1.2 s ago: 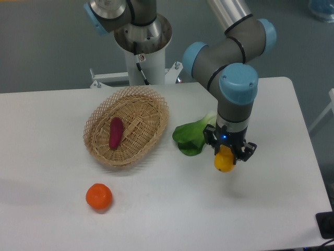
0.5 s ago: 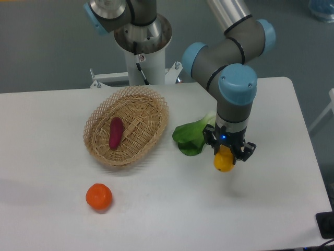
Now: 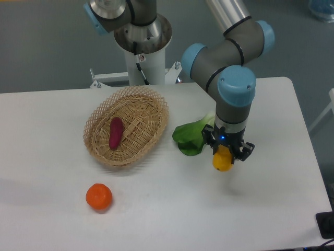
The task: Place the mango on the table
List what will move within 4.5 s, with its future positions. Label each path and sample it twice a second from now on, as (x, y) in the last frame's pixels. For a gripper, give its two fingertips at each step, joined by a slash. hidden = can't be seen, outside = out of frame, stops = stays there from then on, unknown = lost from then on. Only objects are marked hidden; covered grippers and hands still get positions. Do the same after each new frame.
yellow mango: (224, 152) (217, 151) (205, 157) (196, 170) (194, 183) (195, 186) stops
gripper: (232, 160)/(218, 154) (224, 158)/(211, 152) (211, 166)/(199, 159) (201, 177)/(188, 171) (203, 189)/(184, 182) (210, 193)/(182, 185) (216, 192)/(187, 184) (241, 179)/(211, 172) (254, 163)/(225, 152) (262, 151)/(235, 137)

